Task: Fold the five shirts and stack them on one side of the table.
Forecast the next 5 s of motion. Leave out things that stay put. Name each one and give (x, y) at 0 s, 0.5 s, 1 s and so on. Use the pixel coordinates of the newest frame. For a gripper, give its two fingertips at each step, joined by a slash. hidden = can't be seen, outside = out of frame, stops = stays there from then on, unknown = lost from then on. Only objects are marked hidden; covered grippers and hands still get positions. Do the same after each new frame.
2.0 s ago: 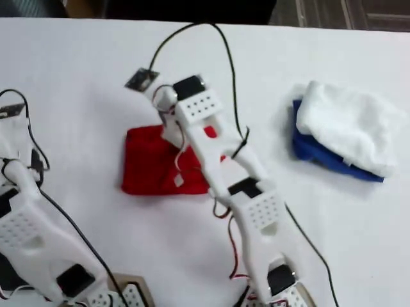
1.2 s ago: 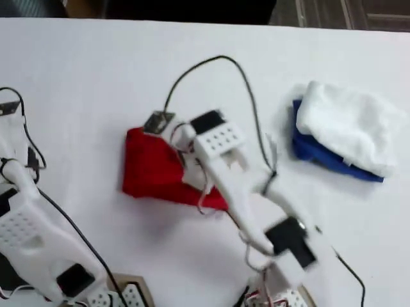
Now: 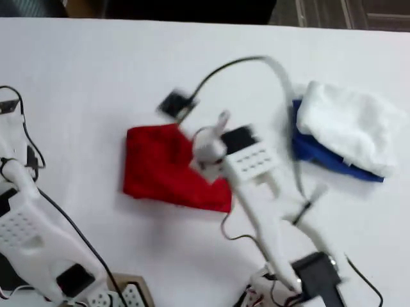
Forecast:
red folded shirt: (176, 168) (177, 168) (177, 168) (179, 170) (180, 169) (183, 165) (189, 161) (194, 157) stops
right gripper: (212, 161)/(222, 154) (208, 159)/(225, 153) (204, 157)/(227, 152) (205, 162)/(226, 155) (205, 161)/(222, 153) (210, 155)/(222, 149) (216, 147)/(226, 143) (222, 142)/(230, 139) (225, 150)/(233, 146) (222, 152)/(230, 148) (222, 152)/(229, 148)

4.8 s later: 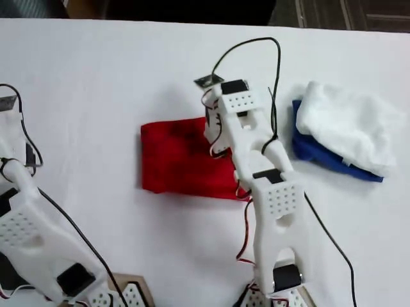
red folded shirt: (194, 159) (194, 159) (195, 149) (200, 141) (215, 139) (201, 144) (199, 144) (203, 147) (204, 147) (202, 148) (195, 148)
left gripper: (28, 170)/(34, 169) (28, 170)/(34, 169) (28, 170)/(34, 169) (28, 170)/(34, 169) (29, 168)/(35, 167) (43, 161)/(50, 160) (100, 137)/(108, 138) (140, 140)/(149, 142) (158, 151)/(166, 154) (156, 161)/(163, 163) (150, 159)/(157, 161)
right gripper: (222, 152)/(229, 148) (222, 152)/(229, 148) (227, 136)/(235, 133) (237, 123)/(244, 120) (251, 121)/(258, 117) (219, 125)/(228, 121) (231, 126)/(242, 121) (245, 127)/(260, 121) (268, 123)/(284, 116) (267, 124)/(283, 117) (260, 128)/(278, 122)

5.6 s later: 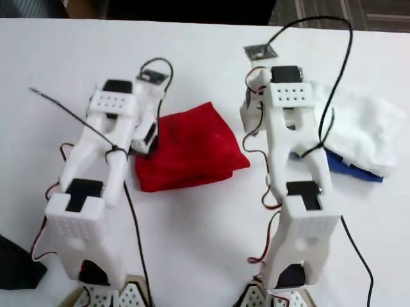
red folded shirt: (187, 149) (186, 149) (186, 149) (183, 150) (181, 152) (179, 152) (178, 153) (177, 163) (176, 169) (183, 161) (202, 141)
left gripper: (142, 157)/(149, 159) (119, 126)/(129, 125) (101, 126)/(111, 125) (99, 117)/(108, 116) (97, 109)/(106, 108) (94, 101)/(103, 100) (89, 90)/(97, 89) (87, 88)/(95, 86) (82, 88)/(91, 86) (77, 89)/(85, 87) (69, 90)/(78, 88)
right gripper: (252, 132)/(272, 128) (229, 131)/(250, 127) (206, 144)/(228, 139) (202, 145)/(224, 140) (198, 146)/(220, 142) (198, 148)/(217, 145) (202, 152)/(213, 149) (199, 163)/(207, 160) (196, 168)/(204, 165) (208, 155)/(215, 152) (224, 125)/(231, 122)

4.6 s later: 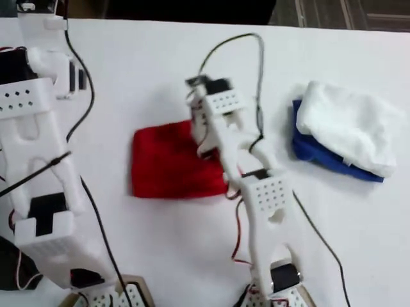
red folded shirt: (184, 159) (213, 137) (268, 119) (315, 107) (342, 108) (345, 113) (348, 117) (350, 121) stops
left gripper: (76, 89)/(84, 87) (69, 90)/(78, 88) (69, 90)/(78, 88) (69, 90)/(78, 88) (69, 90)/(77, 88) (68, 91)/(77, 89) (68, 93)/(76, 91) (58, 98)/(66, 96) (20, 112)/(28, 110) outside outside
right gripper: (210, 152)/(218, 149) (234, 123)/(241, 120) (284, 112)/(291, 110) (329, 107)/(337, 107) (362, 110)/(370, 111) (352, 111)/(364, 112) (342, 111)/(358, 113) (329, 113)/(347, 116) (300, 123)/(320, 124) (281, 134)/(300, 128) (278, 166)/(298, 150)

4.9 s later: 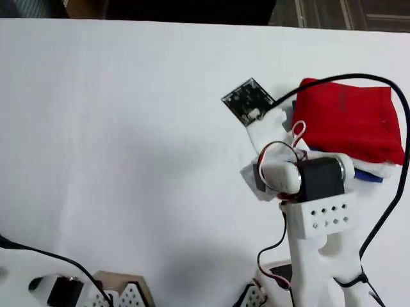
dark grey shirt: hidden hidden (37, 176) (92, 165) (167, 164) (171, 174) (173, 180) (173, 180) (177, 179) (185, 174) (192, 164)
left gripper: outside outside (44, 130)/(52, 131) (80, 123)/(86, 126) (141, 146)/(147, 150) (59, 154)/(82, 152) (10, 159)/(44, 153) outside outside outside (20, 195)/(55, 190)
right gripper: (279, 165)/(299, 149) (277, 169)/(297, 153) (277, 166)/(297, 151) (286, 161)/(307, 149) (285, 160)/(307, 150) (250, 157)/(270, 145) (196, 159)/(214, 145) (136, 171)/(150, 156) (135, 162)/(144, 152) (164, 118)/(170, 114) (192, 94)/(198, 91)

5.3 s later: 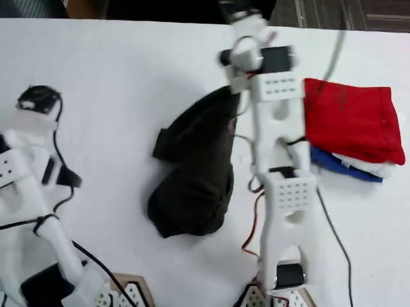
dark grey shirt: (197, 164) (204, 162) (199, 161) (197, 164) (197, 164) (197, 164) (203, 161) (224, 142) (232, 142) stops
left gripper: (46, 184)/(80, 184) (99, 175)/(130, 182) (71, 177)/(103, 179) (70, 172)/(102, 173) (81, 149)/(114, 149) (58, 157)/(90, 151) (53, 175)/(85, 169) (54, 178)/(86, 172) stops
right gripper: (234, 89)/(242, 86) (257, 88)/(264, 86) (213, 91)/(223, 87) (229, 90)/(247, 81) (229, 144)/(250, 133) (209, 209)/(224, 197) (234, 180)/(242, 174) (266, 126)/(274, 122) (273, 129)/(287, 120) (245, 178)/(261, 165) (227, 209)/(243, 194)

